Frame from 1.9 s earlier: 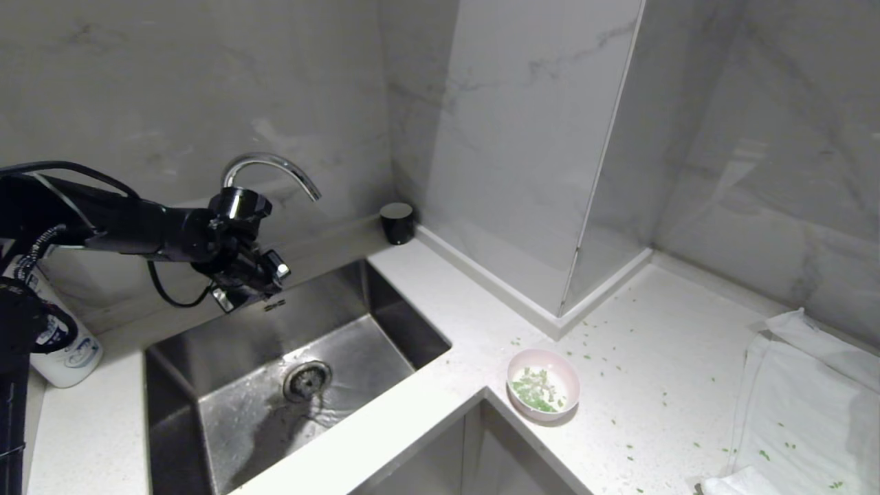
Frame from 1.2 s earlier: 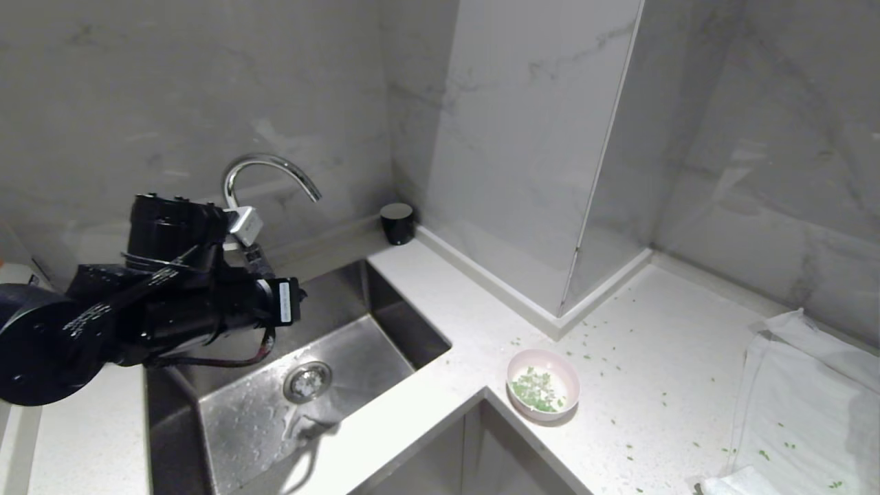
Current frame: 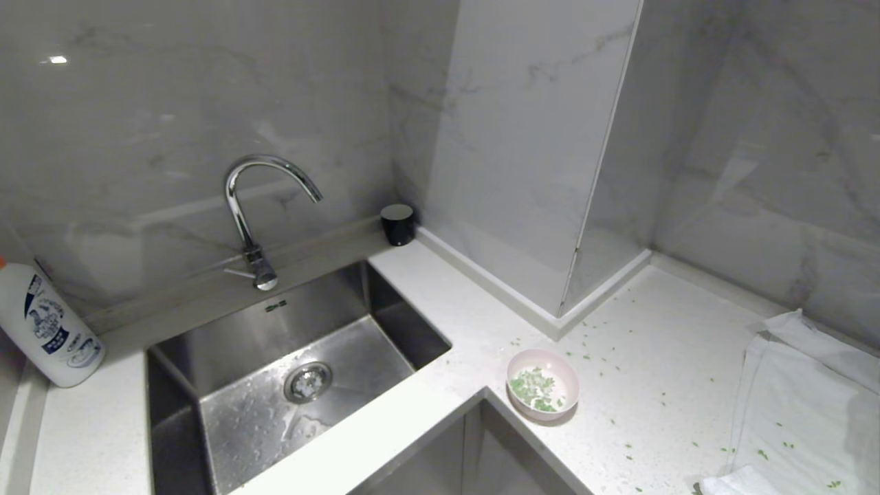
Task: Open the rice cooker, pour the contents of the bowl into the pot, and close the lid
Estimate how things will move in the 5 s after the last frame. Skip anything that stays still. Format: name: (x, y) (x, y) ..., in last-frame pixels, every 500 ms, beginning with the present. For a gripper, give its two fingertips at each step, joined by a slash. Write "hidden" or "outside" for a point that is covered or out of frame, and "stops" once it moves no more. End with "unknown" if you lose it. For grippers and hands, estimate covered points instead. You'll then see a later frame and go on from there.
pink bowl: (542, 385) (542, 385) (542, 385) (539, 379) (528, 354) (492, 353) (360, 364) (218, 408) (151, 437) (124, 456) (80, 486)
brown rice cooker: hidden hidden hidden hidden (874, 434) (854, 398) (766, 330) (610, 290) (538, 281) (528, 299) (513, 329)

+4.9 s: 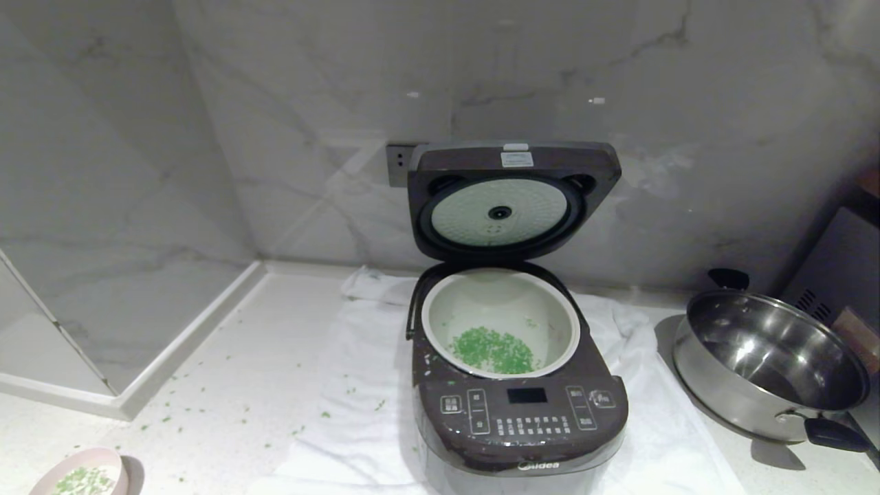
pink bowl: (80, 487) (83, 479) (87, 472) stops
brown rice cooker: (513, 330) (512, 321) (511, 312) stops
robot's left gripper: outside outside outside outside (14, 460)/(18, 460) (35, 465)/(38, 464) (33, 465)/(36, 464) (20, 478)/(24, 476) (19, 491)/(22, 489) outside/(48, 486) outside/(68, 475)

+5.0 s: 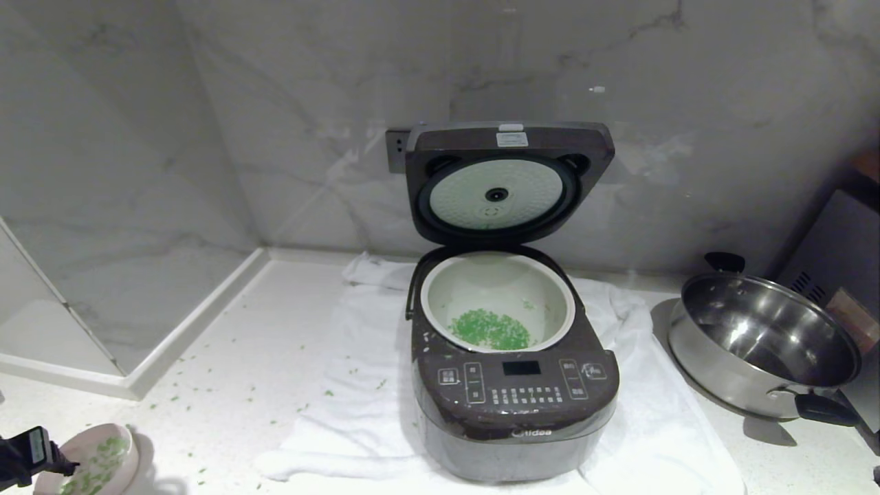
pink bowl: (88, 469) (88, 469) (88, 469) (93, 467) (104, 465) (146, 456) (197, 436) (240, 407) (277, 368) (305, 336) (331, 311)
robot's left gripper: outside/(68, 475) outside/(91, 472) outside/(85, 487) outside outside (115, 486)/(119, 484) (167, 460)/(169, 459) (207, 421)/(209, 420) (242, 381)/(244, 380) (271, 348)/(274, 347) (299, 321)/(301, 320)

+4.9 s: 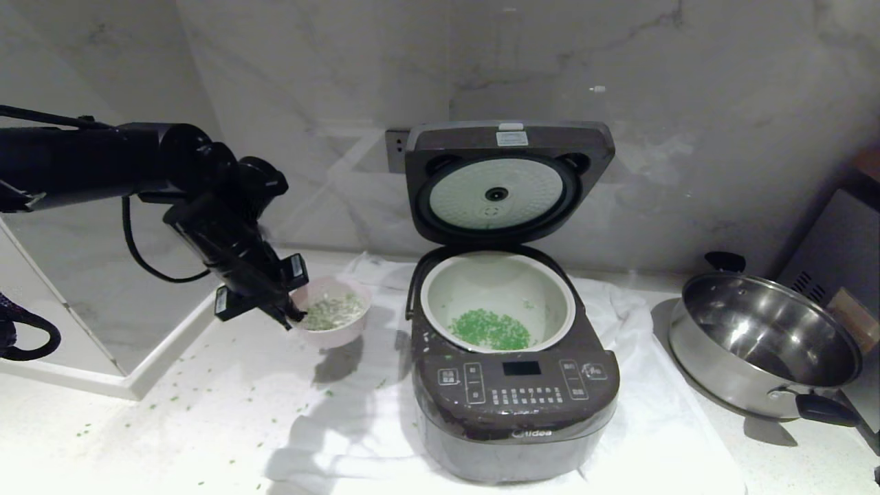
pink bowl: (329, 312) (344, 302) (359, 292) (374, 284) (397, 290) (421, 290) (444, 293) (466, 296) (490, 292) (513, 289) (531, 266)
robot's left gripper: (297, 324)/(299, 323) (314, 315)/(316, 314) (325, 305)/(328, 304) (338, 295)/(340, 294) (362, 302)/(365, 301) (387, 296)/(389, 295) (412, 300)/(414, 299) (435, 303)/(437, 302) (460, 297)/(462, 296) (483, 293)/(484, 292) (497, 266)/(499, 265)

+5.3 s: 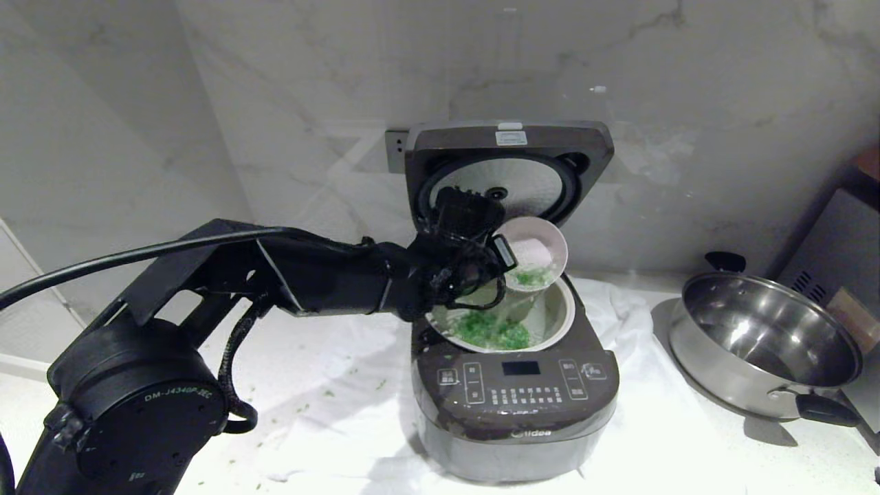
pink bowl: (528, 254) (529, 247) (531, 239) (531, 233) (509, 243) (485, 255) (412, 291) (330, 346) (274, 383) (248, 389) (210, 402)
robot's left gripper: (498, 264)/(500, 263) (508, 237)/(509, 237) (509, 233)/(510, 232) (509, 238)/(510, 238) (500, 243)/(501, 243) (456, 251)/(458, 250) (382, 284)/(385, 284) (285, 345)/(288, 344) (238, 396)/(240, 395) (225, 411)/(227, 410) (179, 411)/(181, 410)

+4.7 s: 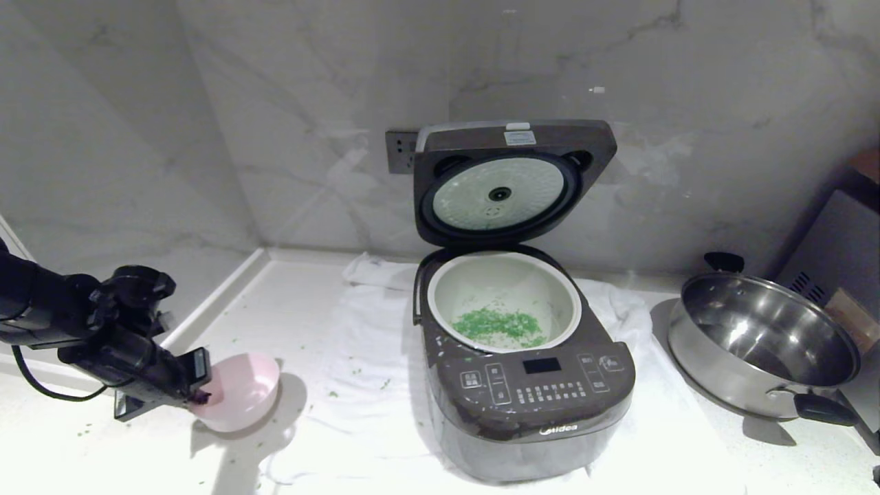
pink bowl: (235, 392) (196, 406) (183, 403) (176, 403) stops
robot's left gripper: (203, 404)/(205, 402) (157, 421)/(160, 420) (147, 429)/(150, 428) (129, 437)/(164, 415) (116, 424)/(174, 389) (132, 395)/(199, 359) (197, 346)/(256, 327) (215, 331)/(260, 325) (224, 331)/(226, 331) (229, 289)/(230, 289) (300, 162)/(303, 161)

